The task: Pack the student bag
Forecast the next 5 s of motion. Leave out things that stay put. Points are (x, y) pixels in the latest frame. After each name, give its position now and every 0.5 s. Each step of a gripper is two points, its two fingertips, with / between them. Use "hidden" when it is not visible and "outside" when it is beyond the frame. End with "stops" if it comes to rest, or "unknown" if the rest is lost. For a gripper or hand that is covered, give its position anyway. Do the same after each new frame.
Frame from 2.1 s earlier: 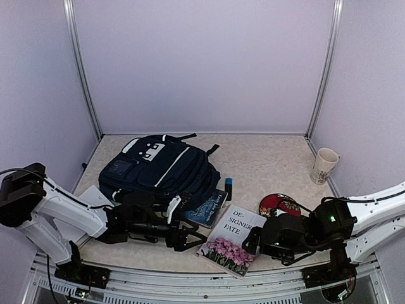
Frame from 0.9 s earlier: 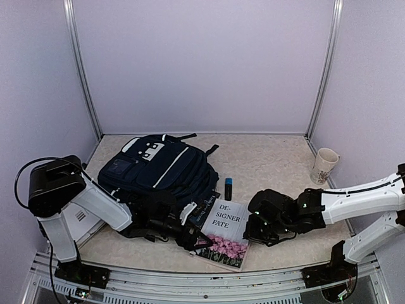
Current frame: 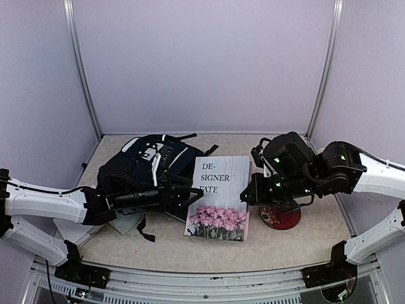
Designer Fate book with pink roses: (219, 198) (214, 192) (216, 186) (210, 184) (210, 184) (210, 198) (209, 207) (214, 203) (254, 178) (268, 171) (262, 169)
robot's left gripper: (192, 182)/(203, 194) (177, 160)/(182, 166) (176, 191)/(180, 195) (197, 191)/(192, 197) (194, 186)/(194, 193) (191, 200)/(192, 211) (188, 210)/(187, 223) (186, 196)/(186, 227) (183, 154)/(201, 173) (172, 168)/(189, 183) (177, 168)/(179, 169)
robot's right gripper: (242, 197)/(242, 197) (228, 178)/(228, 178) (241, 177)/(241, 177) (234, 177)/(234, 177) (227, 181)/(241, 171) (204, 171)/(212, 135) (211, 207)/(210, 186) (216, 200)/(217, 191) (281, 171)/(286, 169) (282, 170)/(287, 169) (276, 166)/(281, 166)

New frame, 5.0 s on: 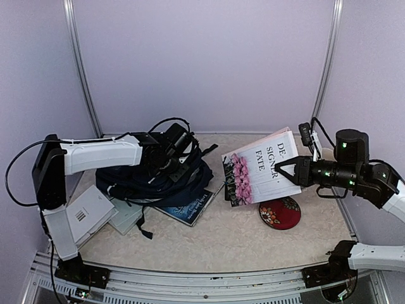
navy backpack: (155, 170) (169, 173) (170, 172) (180, 166) (179, 167) (178, 169) (177, 169) (173, 163) (168, 159) (162, 158) (162, 162)
Designer Fate book with pink roses: (261, 168) (241, 157) (220, 183) (183, 163) (181, 162) (180, 162) (179, 162) (171, 158) (162, 154) (157, 154) hidden
blue Wuthering Heights book: (182, 202) (180, 211) stops
robot's left gripper: (177, 168)/(179, 169) (170, 139)/(172, 140) (177, 137)/(179, 138) (181, 129)/(183, 130) (178, 129)/(180, 130) (178, 133)/(180, 134) (180, 134)/(182, 135) (177, 126)/(179, 127) (148, 117)/(150, 118) (144, 120)/(145, 120) (145, 129)/(153, 132)
robot's right gripper: (276, 166)/(281, 166) (254, 154)/(258, 156) (233, 178)/(237, 182) (190, 145)/(199, 152) (185, 152)/(209, 157) (196, 166)/(221, 164) (216, 176)/(240, 173) (217, 176)/(239, 176) (213, 200)/(231, 202) (199, 205)/(213, 206) (198, 212)/(209, 213)

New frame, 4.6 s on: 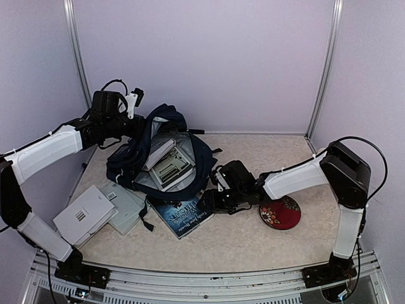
navy backpack: (161, 158) (163, 163) (163, 164) (163, 165) (163, 164) (164, 161) (166, 161) (192, 169) (219, 168) (215, 162) (209, 159)
blue Wuthering Heights book: (180, 212) (179, 212) (179, 212) (178, 212) (178, 211) (177, 211) (187, 215) (225, 221) (264, 194) (259, 175) (265, 181)
robot's left gripper: (144, 122)/(146, 123) (144, 132)/(161, 138) (148, 192)/(164, 197) (152, 219)/(169, 221) (159, 216)/(173, 216) (159, 221)/(172, 221) (165, 215)/(179, 220) (172, 162)/(191, 174) (174, 152)/(196, 166) (193, 151)/(212, 169) (217, 140)/(236, 159)
robot's right gripper: (197, 206)/(210, 208) (198, 213)/(210, 214) (198, 214)/(209, 214) (197, 215)/(208, 216) (194, 216)/(204, 216) (183, 221)/(190, 223) (193, 226)/(196, 226) (237, 232)/(240, 233) (277, 199)/(280, 200) (266, 182)/(269, 182) (262, 191)/(265, 192)

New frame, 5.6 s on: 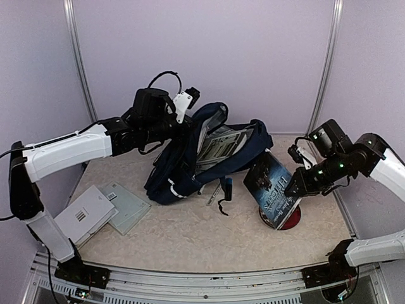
navy backpack: (201, 156) (187, 156) (185, 165) (191, 171) (195, 172) (195, 173) (195, 175) (197, 180) stops
Designer Fate book with pink roses: (197, 144) (186, 154) (188, 163) (188, 176) (189, 179) (189, 178) (190, 178) hidden hidden hidden hidden
blue Wuthering Heights book: (273, 189) (309, 150) (240, 158) (213, 163) (198, 164) (193, 165) (194, 164) hidden hidden hidden hidden
robot's left gripper: (193, 122)/(196, 124) (175, 121)/(177, 123) (180, 132)/(182, 134) (188, 142)/(190, 144) (191, 147)/(193, 150) (190, 146)/(192, 149) (178, 135)/(197, 149) (127, 154)/(152, 153) (114, 186)/(139, 194) (109, 193)/(134, 202) (92, 201)/(117, 202)
robot's right gripper: (287, 191)/(290, 191) (318, 159)/(322, 159) (255, 164)/(258, 165) (227, 167)/(229, 169) (206, 151)/(212, 156) (224, 133)/(237, 136) (237, 154)/(248, 154) (224, 172)/(234, 168) (235, 175)/(244, 169) (235, 178)/(243, 171) (239, 179)/(245, 171)

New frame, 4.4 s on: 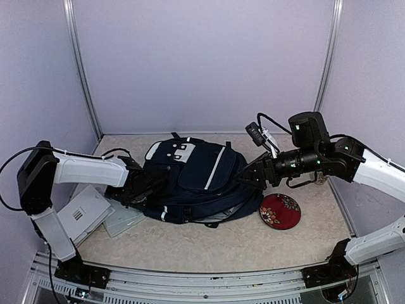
white Afternoon Tea book: (82, 215) (82, 215) (101, 202) (121, 189) (157, 172) (216, 148) (231, 148) (237, 159) (240, 165) (250, 166) (277, 155)
robot's left gripper: (110, 191)/(135, 201) (93, 200)/(118, 201) (93, 205)/(108, 205) (110, 193)/(111, 193) (162, 139)/(163, 140) (223, 133)/(224, 134) (205, 131)/(205, 131) (204, 145)/(204, 146) (207, 142)/(207, 143) (189, 111)/(213, 131) (225, 164)/(246, 192)
robot's right gripper: (235, 179)/(243, 171) (239, 179)/(245, 171) (240, 180)/(247, 171) (240, 180)/(247, 171) (241, 171)/(244, 161) (259, 124)/(260, 110) (286, 152)/(274, 114) (278, 161)/(265, 122) (267, 157)/(260, 143) (262, 148)/(261, 140) (294, 136)/(299, 137)

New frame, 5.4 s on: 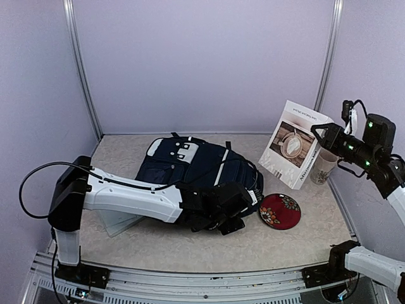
navy backpack: (197, 181) (197, 181) (197, 181) (196, 177) (196, 175) (195, 174) (193, 171) (195, 174) (197, 176) (195, 176) (194, 176)
white Afternoon Tea book: (295, 144) (292, 146) (289, 147) (268, 151) (247, 163) (230, 155) (219, 153) (221, 163) (224, 167) (220, 171) (215, 176)
robot's left gripper: (225, 191)/(236, 218) (225, 184)/(232, 198) (213, 169)/(215, 172) (200, 150)/(203, 152) (204, 151)/(207, 153) (203, 150)/(206, 152) (199, 144)/(202, 146) (205, 150)/(208, 151) (208, 152)/(210, 154) (208, 153)/(211, 155) (213, 155)/(216, 157)
robot's right gripper: (313, 128)/(319, 132) (323, 135)/(329, 139) (308, 130)/(313, 133) (289, 133)/(291, 138) (271, 151)/(273, 158) (249, 142)/(251, 151) (236, 145)/(239, 153) (230, 156)/(246, 169) (246, 167)/(264, 172) (246, 155)/(252, 159) (241, 177)/(243, 179)

